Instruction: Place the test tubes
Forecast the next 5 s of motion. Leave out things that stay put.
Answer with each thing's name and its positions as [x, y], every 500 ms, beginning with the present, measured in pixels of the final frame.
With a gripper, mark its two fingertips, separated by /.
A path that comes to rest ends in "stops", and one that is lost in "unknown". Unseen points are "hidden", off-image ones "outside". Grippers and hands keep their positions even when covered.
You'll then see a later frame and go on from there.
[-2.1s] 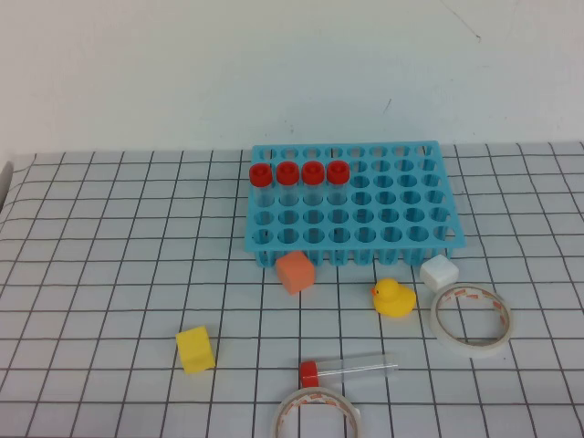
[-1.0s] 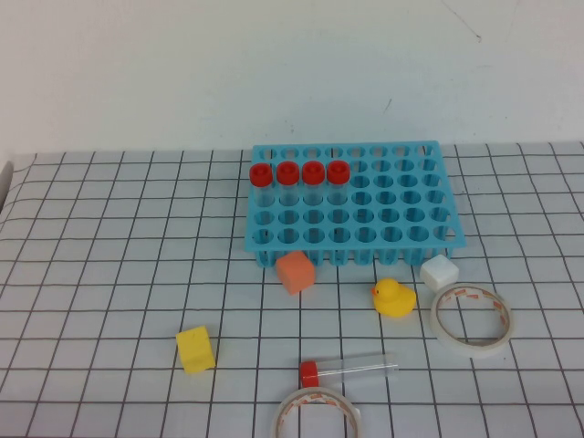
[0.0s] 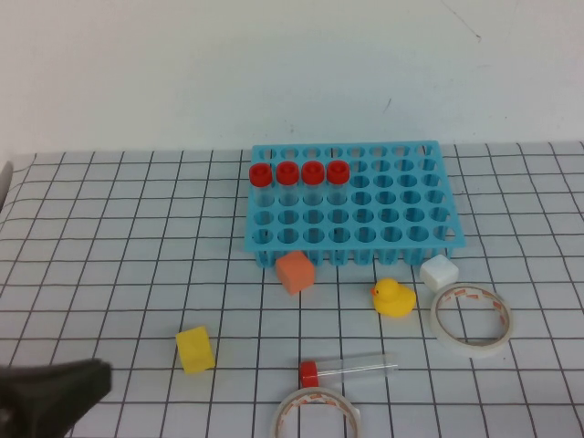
clear test tube with red cap: [349, 369] [349, 369] [349, 369] [349, 369] [349, 369] [349, 369] [349, 369] [347, 354] [346, 347] [345, 344] [346, 356]
left gripper: [99, 362]/[109, 376] [164, 313]/[174, 325] [263, 315]/[266, 327] [339, 333]/[331, 343] [358, 354]/[345, 356] [361, 357]/[347, 376] [380, 365]/[361, 389] [372, 348]/[376, 378] [371, 341]/[377, 382] [367, 338]/[372, 388] [358, 346]/[346, 389]

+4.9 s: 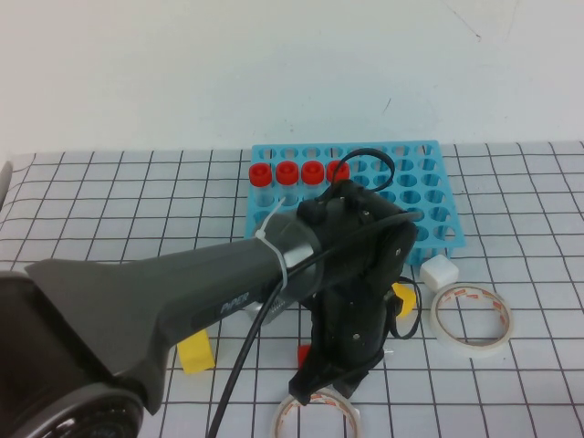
clear test tube with red cap: [346, 352] [349, 369] [349, 369] [349, 365] [349, 362] [349, 365] [349, 369] [349, 379] [375, 344] [409, 297] [394, 234]
left gripper: [356, 348]/[347, 394] [365, 339]/[344, 369] [367, 355]/[355, 381] [364, 355]/[356, 383] [362, 354]/[357, 384] [363, 356]/[360, 386] [365, 360]/[362, 388] [367, 372]/[364, 391] [390, 341]/[379, 354] [420, 297]/[398, 307] [408, 249]/[382, 251]

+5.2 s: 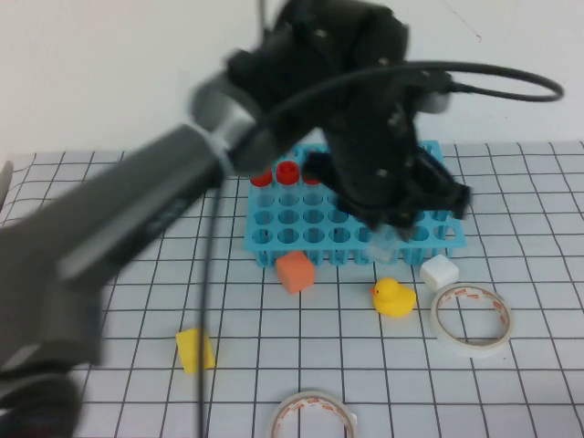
clear test tube with red cap: [388, 209] [212, 245] [156, 312] [189, 372] [232, 357] [295, 321] [358, 286] [358, 286] [359, 286] [357, 283] [395, 235]
left gripper: [403, 230]/[376, 228] [193, 255]/[216, 266] [145, 307]/[174, 325] [174, 368]/[208, 391] [218, 358]/[255, 377] [279, 323]/[319, 340] [340, 288]/[383, 303] [341, 288]/[384, 303] [341, 290]/[384, 306] [339, 287]/[381, 303] [267, 315]/[297, 328]
right gripper: outside outside outside outside outside outside [549, 305]/[578, 250] [401, 277]/[420, 220] [328, 272]/[342, 221] [323, 269]/[333, 232] [359, 218]/[374, 185]

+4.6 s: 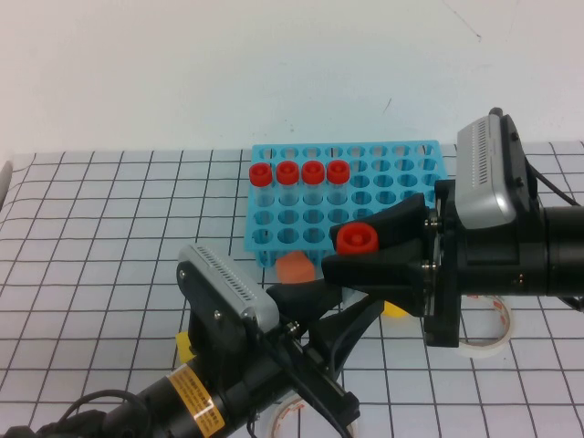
clear test tube with red cap: [357, 282] [404, 223] [433, 187] [433, 189] [428, 198] [438, 207] [414, 152] [380, 154] [362, 164] stops
left gripper: [339, 287]/[381, 302] [250, 322]/[277, 335] [175, 368]/[191, 380] [145, 412]/[158, 423] [139, 429]/[151, 436] stops
right gripper: [323, 267]/[331, 234] [368, 206]/[384, 173] [394, 168]/[416, 136] [394, 170]/[416, 137] [389, 179]/[411, 147] [397, 187]/[419, 161] [387, 125]/[414, 113] [359, 131]/[386, 125] [340, 144]/[366, 139] stops

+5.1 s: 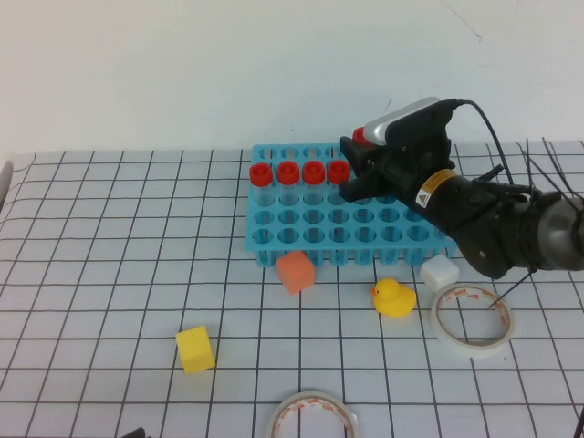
clear test tube with red cap: [362, 165] [363, 166] [360, 169] [363, 171] [364, 172] [364, 177] [363, 184] stops
right gripper: [342, 143]/[367, 138] [343, 145]/[368, 140] [338, 148]/[363, 142] [342, 150]/[367, 145] [345, 152]/[370, 146] [344, 153]/[374, 147] [346, 154]/[383, 147] [427, 116]/[467, 110] outside outside outside

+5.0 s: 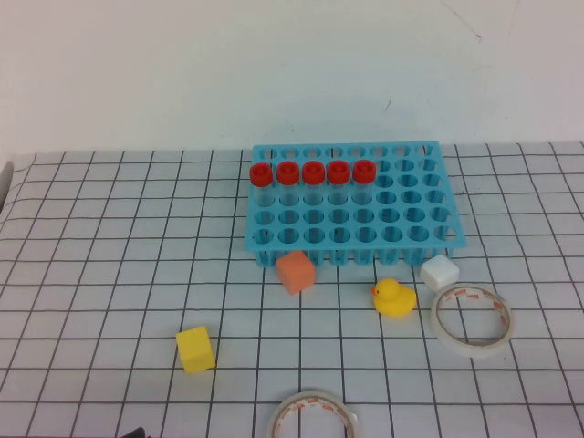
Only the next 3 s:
left gripper: [139, 430]/[151, 436] [139, 430]/[151, 436] [131, 428]/[144, 436] [112, 422]/[125, 432] [93, 417]/[105, 427] outside outside

